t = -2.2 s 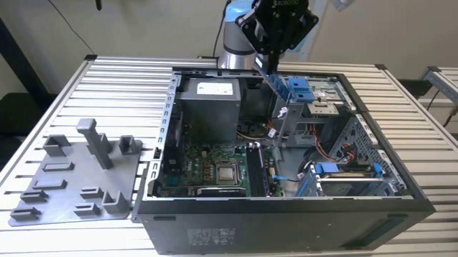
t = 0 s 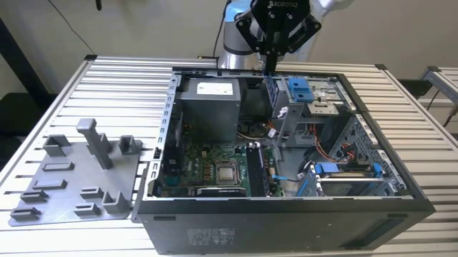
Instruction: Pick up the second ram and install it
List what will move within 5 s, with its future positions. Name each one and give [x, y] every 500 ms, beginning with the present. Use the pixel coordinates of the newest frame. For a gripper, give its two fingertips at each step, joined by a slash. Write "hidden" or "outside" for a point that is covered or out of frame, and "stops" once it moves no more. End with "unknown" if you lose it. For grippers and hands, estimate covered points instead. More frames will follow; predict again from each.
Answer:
RAM stick: [270, 86] [271, 88] [271, 91] [271, 94] [272, 98] [272, 102] [271, 106] [271, 110] [271, 113] [270, 116] [270, 119]
gripper: [268, 72]/[266, 72] [268, 73]/[266, 73] [269, 75]/[267, 75] [270, 78]/[268, 78] [270, 82]/[268, 82] [270, 87]/[268, 87] [270, 91]/[268, 91] [270, 96]/[268, 96] [270, 99]/[268, 99] [269, 101]/[267, 101] [269, 104]/[267, 104]

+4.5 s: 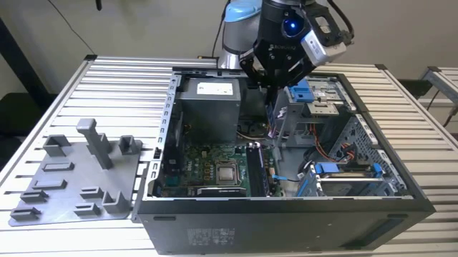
RAM stick: [270, 116] [270, 119] [269, 121] [268, 123] [268, 124] [268, 125] [267, 127] [266, 129] [266, 130] [265, 132] [264, 135]
gripper: [269, 101]/[267, 101] [269, 104]/[267, 104] [268, 106]/[266, 106] [268, 108]/[266, 108] [268, 108]/[266, 108] [267, 110]/[266, 110] [267, 112]/[265, 112] [265, 114]/[263, 114] [264, 116]/[262, 116] [263, 118]/[262, 118] [263, 121]/[261, 121]

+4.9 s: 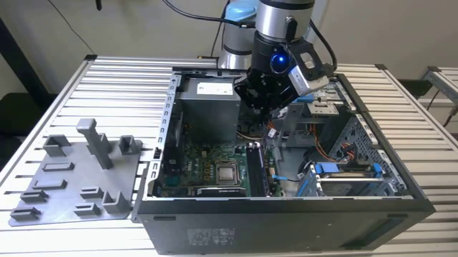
RAM stick: [264, 134] [264, 137] [263, 140] [263, 142] [262, 145] [262, 147] [261, 150] [261, 153] [260, 156] [260, 159] [260, 162]
gripper: [263, 120]/[261, 120] [262, 122]/[260, 122] [262, 125]/[260, 125] [261, 128]/[259, 128] [261, 131]/[259, 131] [261, 132]/[259, 132] [261, 134]/[259, 134] [260, 138]/[259, 138] [260, 141]/[258, 141] [259, 144]/[258, 144] [259, 147]/[257, 148]

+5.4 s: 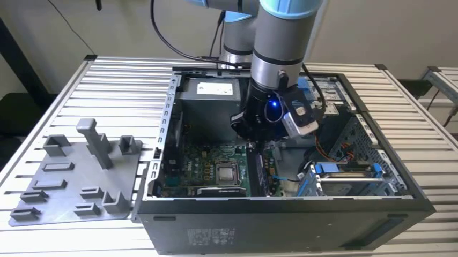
gripper: [259, 150]/[257, 150] [259, 154]/[257, 154] [260, 156]/[258, 156] [260, 156]/[258, 156] [260, 156]/[258, 156] [259, 157]/[257, 157] [257, 159]/[255, 159] stops

